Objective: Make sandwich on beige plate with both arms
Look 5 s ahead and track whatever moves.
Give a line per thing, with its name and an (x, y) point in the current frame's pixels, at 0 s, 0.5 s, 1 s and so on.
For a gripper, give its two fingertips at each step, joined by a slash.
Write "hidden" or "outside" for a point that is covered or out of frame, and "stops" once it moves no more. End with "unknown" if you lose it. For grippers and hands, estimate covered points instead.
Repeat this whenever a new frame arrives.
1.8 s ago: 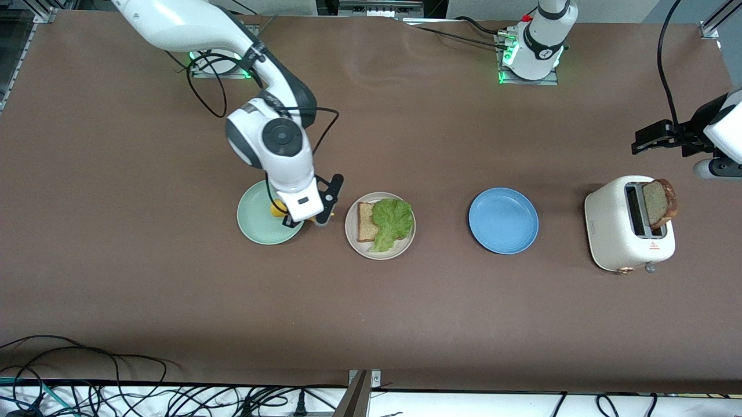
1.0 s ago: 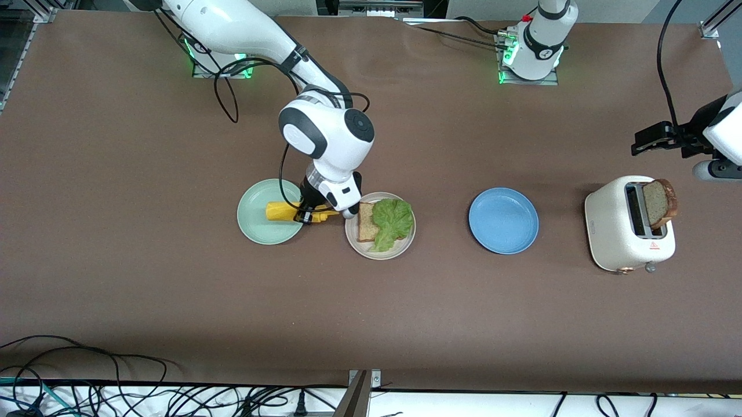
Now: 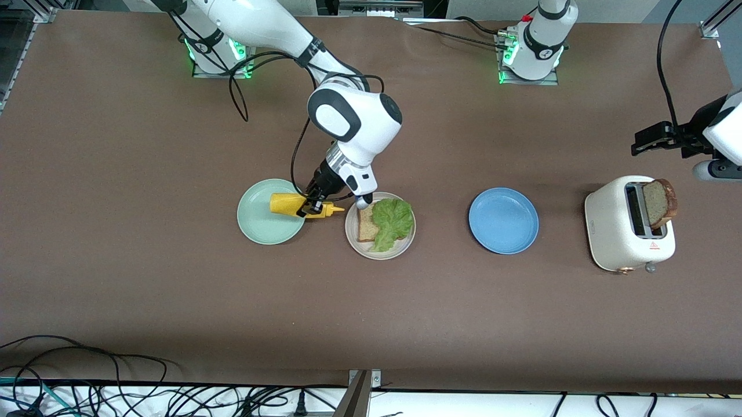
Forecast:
yellow mustard bottle: (300, 206) (277, 218) (261, 237) (246, 243) (231, 244) (219, 226) (207, 208) (210, 201) stops
robot's left gripper: (634, 150)/(681, 153) (634, 150)/(681, 153) (634, 151)/(681, 153) (634, 151)/(680, 153) (634, 151)/(680, 153) (634, 151)/(680, 153) (634, 151)/(680, 154) (634, 151)/(680, 154) (633, 152)/(679, 154) (647, 164)/(691, 164) (670, 173)/(712, 175)
robot's right gripper: (299, 215)/(299, 213) (279, 226)/(280, 224) (259, 242)/(261, 240) (245, 246)/(247, 243) (230, 246)/(232, 244) (220, 232)/(220, 229) (215, 209)/(215, 206) (222, 202)/(222, 200) (217, 212)/(218, 193) (194, 219)/(197, 189) (166, 212)/(171, 181)

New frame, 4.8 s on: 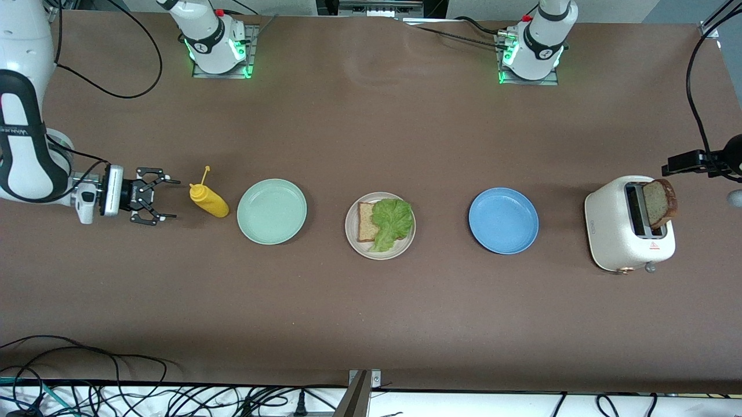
toasted bread slice: (660, 204) (660, 204) (660, 204) (660, 204) (663, 205) (675, 208) (677, 208) (595, 207) (514, 205) (446, 211) (408, 225)
robot's left gripper: (664, 171)/(707, 172) (666, 180)/(705, 181) (654, 193)/(692, 193) (648, 193)/(670, 193) (662, 193)/(667, 194) (690, 194)/(693, 195) (689, 189)/(693, 190) (578, 182)/(581, 184) (506, 184)/(508, 185) (453, 200)/(454, 201) (419, 212)/(420, 212)
robot's right gripper: (177, 214)/(180, 184) (155, 208)/(162, 177) (140, 204)/(157, 177) (119, 187)/(152, 169) (81, 164)/(125, 160) (73, 151)/(117, 153) (67, 154)/(112, 157) (57, 143)/(102, 146) stops

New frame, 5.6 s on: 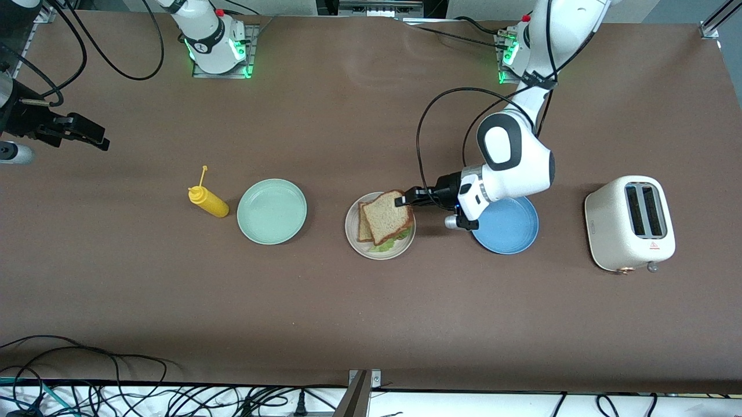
robot's left gripper: (395, 203)/(397, 203) (388, 202)/(390, 202) (388, 204)/(390, 204) (386, 204)/(395, 206) (395, 211)/(413, 213) (417, 221)/(439, 225) (453, 217)/(481, 222) (498, 207)/(530, 214) (550, 196)/(587, 201) (577, 188)/(617, 192) (618, 171)/(663, 174)

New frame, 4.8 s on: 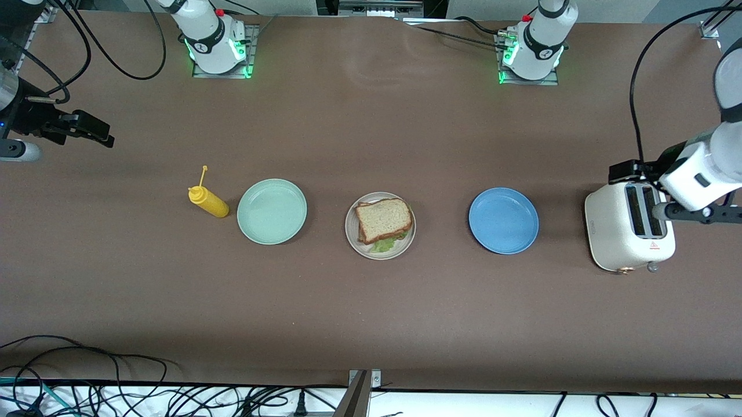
robot's left gripper: (610, 180)/(655, 183) (621, 152)/(667, 156) (631, 126)/(679, 131) (633, 119)/(680, 124) (632, 122)/(679, 126) (633, 133)/(680, 137) (630, 137)/(677, 141) stops

